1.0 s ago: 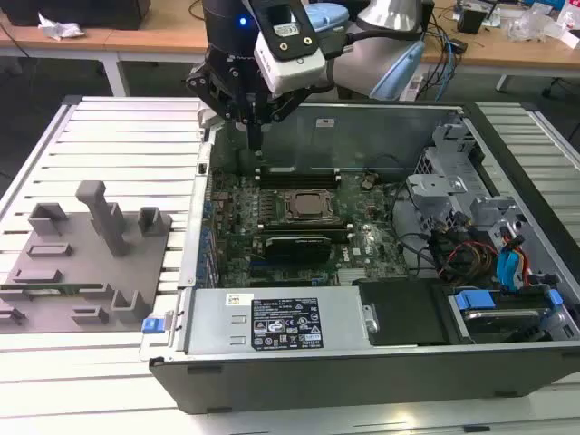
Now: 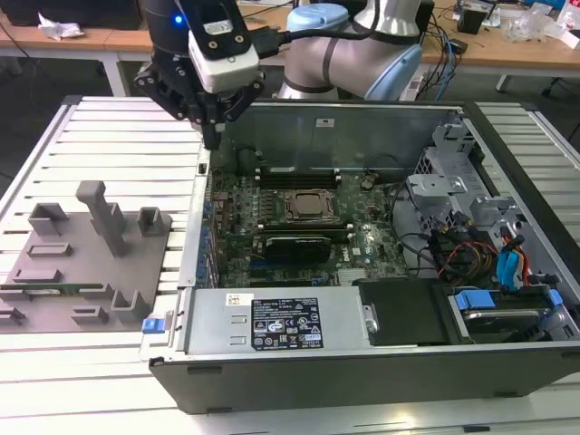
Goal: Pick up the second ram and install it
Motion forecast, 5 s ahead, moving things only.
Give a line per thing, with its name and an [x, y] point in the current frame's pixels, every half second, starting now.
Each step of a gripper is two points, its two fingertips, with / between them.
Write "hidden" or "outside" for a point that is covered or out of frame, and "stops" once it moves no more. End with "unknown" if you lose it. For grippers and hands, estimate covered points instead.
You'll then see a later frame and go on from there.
black robot gripper: [211, 150]/[213, 147] [198, 150]/[200, 147] [185, 150]/[188, 147] [174, 150]/[176, 147] [157, 150]/[159, 147] [140, 150]/[142, 147] [127, 150]/[130, 147] [114, 150]/[118, 147] [98, 150]/[101, 147] [81, 150]/[86, 147] [68, 150]/[72, 147]

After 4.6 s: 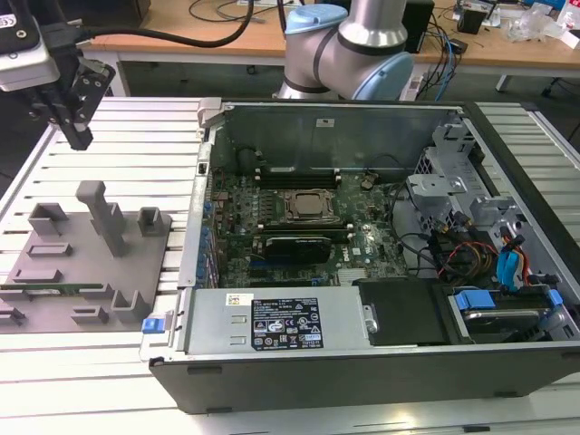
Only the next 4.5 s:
black robot gripper: [78, 150]/[82, 147] [65, 150]/[70, 147] [53, 150]/[58, 147] [42, 151]/[46, 148] [30, 152]/[35, 149] [22, 153]/[26, 150] [17, 155]/[22, 152] [6, 163]/[11, 161] [1, 168]/[5, 166] [0, 172]/[1, 170]

